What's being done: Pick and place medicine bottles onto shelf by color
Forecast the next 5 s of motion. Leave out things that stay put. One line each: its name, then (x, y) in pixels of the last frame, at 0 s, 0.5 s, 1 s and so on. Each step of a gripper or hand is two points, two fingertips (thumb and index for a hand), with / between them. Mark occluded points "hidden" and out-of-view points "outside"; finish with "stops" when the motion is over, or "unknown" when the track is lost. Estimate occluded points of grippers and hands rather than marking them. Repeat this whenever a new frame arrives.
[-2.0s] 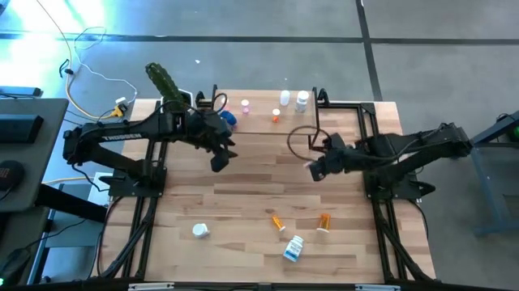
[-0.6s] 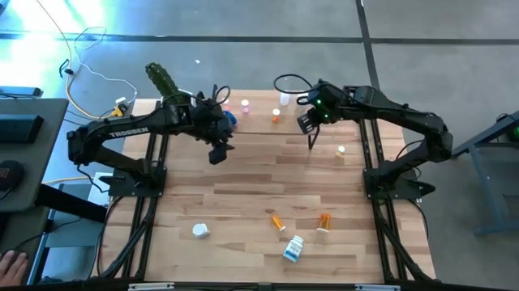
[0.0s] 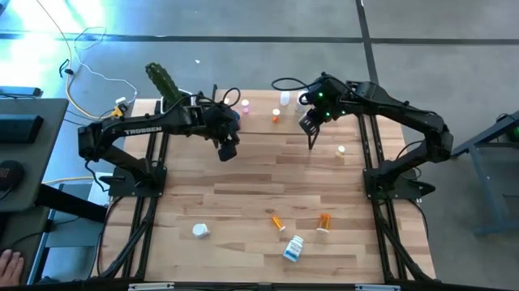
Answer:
human hand: (0, 261)/(9, 251) (2, 270)/(15, 261) outside outside outside outside outside outside outside outside outside
robot's left gripper: (234, 133)/(237, 143) (232, 129)/(235, 139) (227, 125)/(230, 135) (226, 125)/(229, 136) (221, 131)/(223, 141) (214, 154)/(215, 165) (204, 179)/(205, 190) (196, 200)/(197, 212) (194, 204)/(195, 217) (195, 209)/(199, 222) (197, 218)/(201, 231)
robot's right gripper: (306, 117)/(308, 115) (306, 123)/(308, 121) (308, 123)/(311, 121) (307, 124)/(311, 120) (306, 122)/(312, 117) (311, 114)/(317, 111) (317, 113)/(323, 109) (318, 116)/(324, 112) stops

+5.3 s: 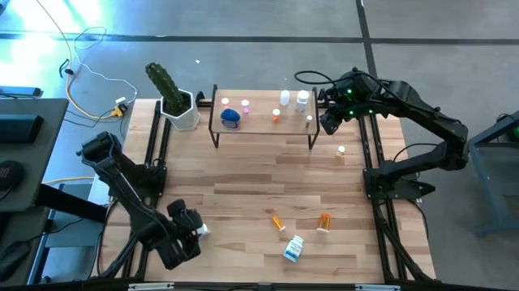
large white medicine bottle: (201, 230) (201, 230) (200, 230) (210, 202) (219, 173) (224, 151) (223, 122) (220, 90) (217, 58) (221, 72) (224, 84)
robot's left gripper: (197, 220)/(201, 233) (198, 223)/(202, 235) (198, 226)/(202, 234) (211, 209)/(215, 218) (218, 169)/(222, 178) (220, 145)/(223, 154) (216, 117)/(220, 127) (210, 75)/(216, 85) (211, 54)/(218, 62) (221, 68)/(226, 75) (220, 82)/(224, 89)

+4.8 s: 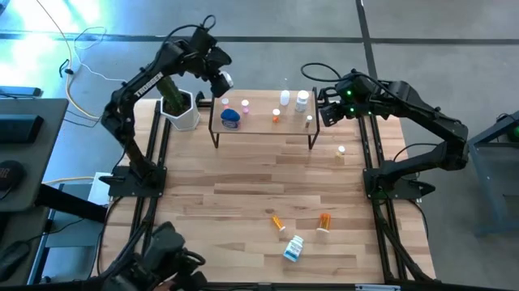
large white medicine bottle: (224, 80) (225, 90) stops
human hand: outside outside outside outside outside outside (6, 264)/(18, 264) (1, 258)/(13, 254) (0, 252)/(12, 247) (0, 255)/(10, 249) (0, 254)/(8, 249)
robot's left gripper: (221, 76)/(225, 83) (221, 86)/(225, 93) (221, 86)/(226, 94) (223, 80)/(228, 89) (224, 80)/(229, 90) (233, 107)/(236, 117) (238, 132)/(239, 143) (242, 147)/(242, 159) (242, 152)/(244, 163) (241, 168)/(243, 180) (239, 178)/(240, 190)
robot's right gripper: (327, 111)/(334, 108) (327, 111)/(334, 108) (327, 111)/(334, 108) (327, 111)/(334, 108) (329, 115)/(336, 112) (329, 130)/(337, 127) (334, 147)/(341, 144) (325, 181)/(332, 179) (328, 199)/(335, 196) (319, 215)/(326, 209) (332, 184)/(342, 177)

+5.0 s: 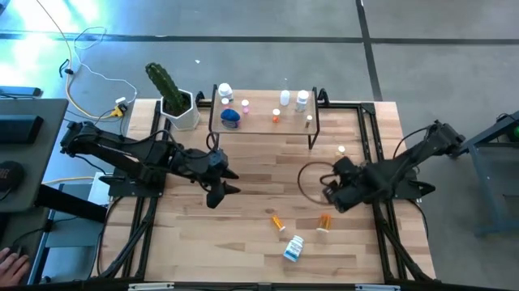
human hand: (0, 254)/(8, 249) (0, 253)/(13, 247) (0, 251)/(12, 246) (0, 251)/(10, 246) (0, 250)/(12, 243) (0, 248)/(15, 239) (0, 248)/(10, 239) (0, 248)/(6, 240) stops
robot's left gripper: (239, 178)/(240, 190) (239, 164)/(242, 177) (240, 144)/(244, 157) (239, 136)/(243, 149) (238, 133)/(243, 145) stops
robot's right gripper: (332, 184)/(342, 177) (344, 146)/(356, 144) (347, 139)/(359, 140) (340, 145)/(351, 146) (337, 145)/(347, 147) (335, 148)/(346, 149) (334, 151)/(343, 151) (335, 151)/(341, 151) (333, 155)/(337, 155) (335, 159)/(339, 160) (320, 160)/(325, 160)

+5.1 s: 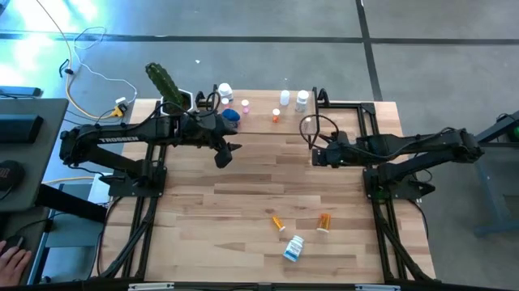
robot's right gripper: (315, 158)/(319, 158) (295, 133)/(300, 132) (286, 115)/(291, 113) (284, 125)/(288, 123) (281, 122)/(285, 119) (284, 121)/(287, 118) (286, 123)/(289, 119) (288, 125)/(291, 122) (289, 125)/(293, 121) (288, 125)/(293, 119) (287, 115)/(294, 109)

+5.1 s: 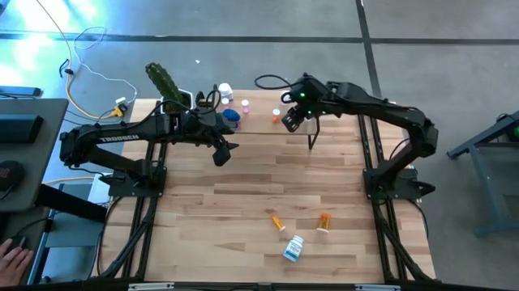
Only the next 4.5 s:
robot's left gripper: (234, 133)/(238, 145) (235, 142)/(239, 154) (228, 160)/(232, 172) (213, 175)/(218, 187) (210, 183)/(215, 195) stops
robot's right gripper: (288, 114)/(294, 109) (291, 127)/(297, 122) (299, 160)/(304, 153) (312, 195)/(317, 188) (323, 213)/(331, 206) (323, 213)/(339, 210) (321, 216)/(338, 216) (318, 221)/(335, 223) (317, 224)/(332, 225) (320, 225)/(330, 226)

